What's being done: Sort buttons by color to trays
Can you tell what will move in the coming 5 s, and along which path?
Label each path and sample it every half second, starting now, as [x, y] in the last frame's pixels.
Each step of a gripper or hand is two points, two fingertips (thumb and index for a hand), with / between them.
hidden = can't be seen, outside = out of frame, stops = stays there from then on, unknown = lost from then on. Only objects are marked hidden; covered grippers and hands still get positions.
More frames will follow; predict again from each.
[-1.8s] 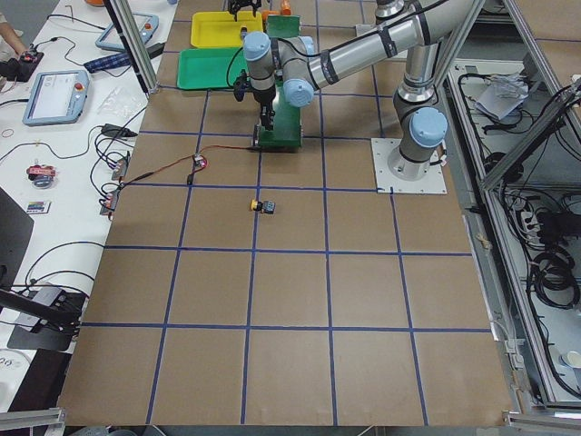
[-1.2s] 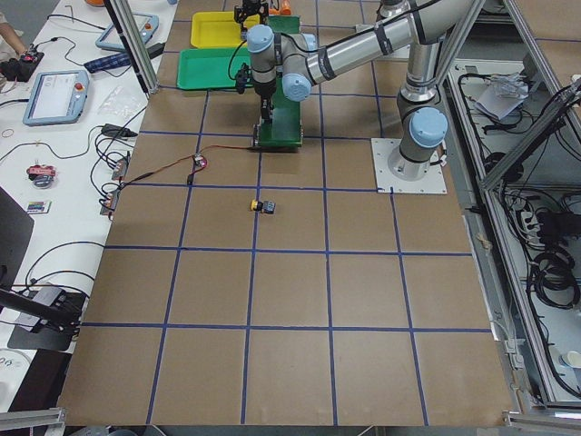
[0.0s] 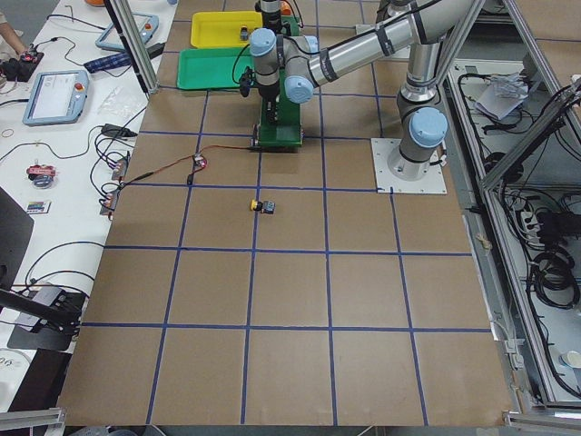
green push button: [272, 115] [273, 116] [275, 118] [275, 116] [275, 112] [275, 109] [276, 105] [276, 101] [276, 98] [276, 94] [276, 91]
robot's left gripper: [272, 123]/[273, 109] [275, 125]/[275, 110] [276, 124]/[275, 106] [269, 112]/[268, 94] [265, 102]/[264, 83] [265, 101]/[264, 82] [263, 110]/[261, 91] [257, 161]/[251, 140] [255, 181]/[250, 159] [252, 196]/[252, 174] [259, 218]/[261, 196]
robot's right gripper: [264, 52]/[283, 48] [267, 55]/[285, 50] [274, 55]/[280, 53] [258, 42]/[265, 41] [241, 42]/[247, 41] [232, 45]/[246, 43] [234, 34]/[253, 31] [254, 13]/[274, 8] [268, 6]/outside [266, 1]/outside outside

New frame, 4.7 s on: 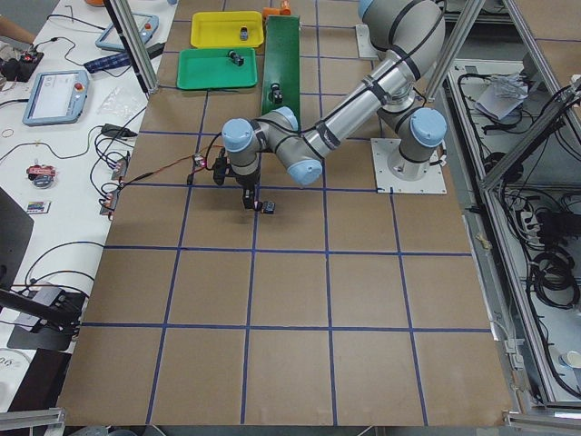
green push button: [276, 93] [276, 89] [277, 86] [277, 84] [277, 80] [277, 77] hidden hidden hidden hidden hidden
yellow push button: [263, 206] [263, 206] [263, 206] [263, 206] [264, 192] [265, 176] [273, 138] [280, 117] stops
robot's left gripper: [253, 207]/[254, 185] [262, 220]/[264, 197] [268, 219]/[271, 197] [268, 219]/[271, 197] [267, 212]/[268, 202] [269, 185]/[270, 175] [278, 136]/[278, 127] [285, 125]/[285, 117] [286, 126]/[286, 118] [282, 129]/[281, 121] [280, 130]/[279, 118]
robot's right gripper: outside [269, 1]/outside [271, 3]/outside [271, 4]/outside [272, 5]/outside [272, 5]/outside [272, 6]/[291, 1] [271, 9]/[290, 3] [267, 11]/[286, 6] [268, 16]/[287, 12] [269, 20]/[288, 16]

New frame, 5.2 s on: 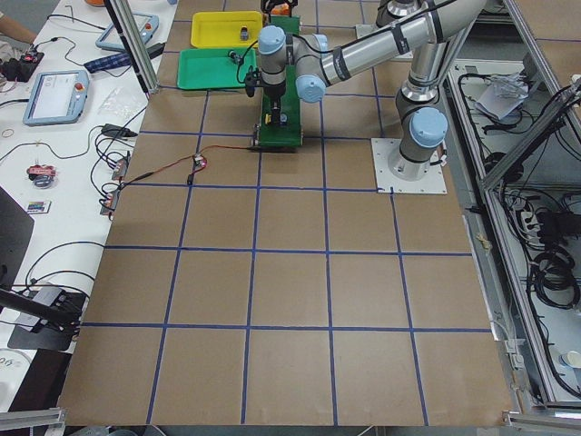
green push button: hidden hidden [278, 54] [277, 51] [277, 48] [275, 46] [259, 51] [242, 56] [226, 62] stops
yellow push button: [276, 119] [276, 115] [277, 112] [277, 108] [277, 104] [277, 101] [277, 97] [277, 94] [277, 91] [277, 88] [278, 85]
robot's left gripper: [277, 125]/[276, 107] [279, 91]/[279, 72] [285, 71]/[284, 51] [288, 66]/[288, 47] [288, 65]/[287, 46] [288, 64]/[288, 45] [287, 65]/[287, 46] [282, 67]/[281, 48] stops
robot's right gripper: [270, 22]/[289, 18] [271, 31]/[289, 26] [271, 44]/[289, 37] [270, 49]/[288, 42] [272, 51]/[285, 46] [272, 48]/[278, 45] [244, 41]/[251, 39] [226, 50]/[235, 49] [227, 38]/[244, 32] [252, 14]/[258, 3] [265, 13]/[264, 1]

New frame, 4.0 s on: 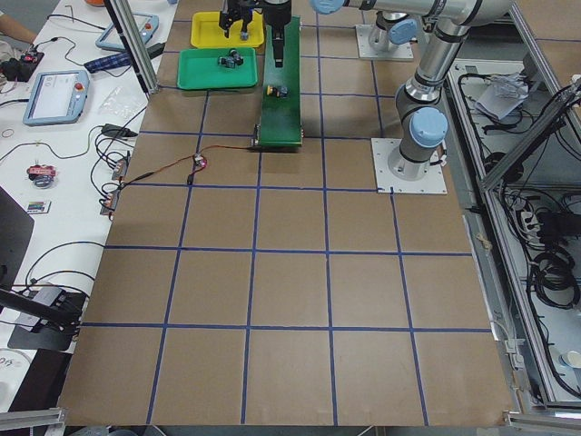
yellow push button: [277, 91] [277, 88] [278, 85] [278, 82] [278, 79] [278, 76] [278, 73] [278, 70] [278, 67] [278, 64] [276, 54]
operator's hand: outside outside outside [19, 52]/[15, 57] [21, 52]/[18, 58] [25, 53]/[23, 58] [28, 53]/[28, 59] stops
robot's right gripper: [227, 38]/[243, 33] [252, 14]/[258, 3] [265, 13]/[264, 1] [264, 15]/[262, 3] [264, 14]/[262, 0] [265, 23]/[263, 11] [266, 30]/[265, 19] [272, 47]/[271, 36] [274, 63]/[273, 51] [277, 68]/[277, 56] [278, 67]/[278, 58]

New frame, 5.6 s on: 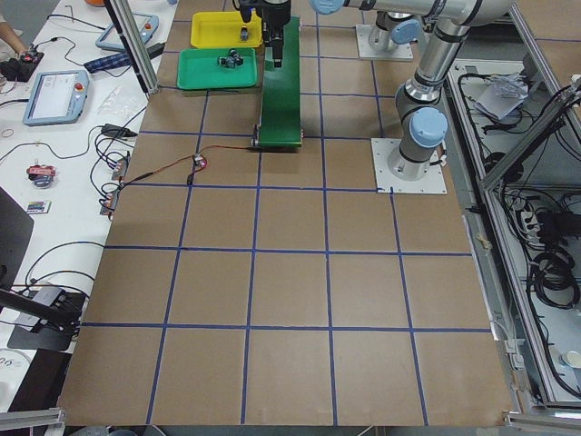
yellow push button: [274, 40] [261, 37] [248, 33] [238, 32] [238, 35] stops
robot's right gripper: [267, 46]/[267, 41] [239, 28]/[240, 22] [230, 29]/[231, 23] [234, 34]/[234, 29] [237, 35]/[236, 26] [241, 26]/[239, 13] outside outside outside stops

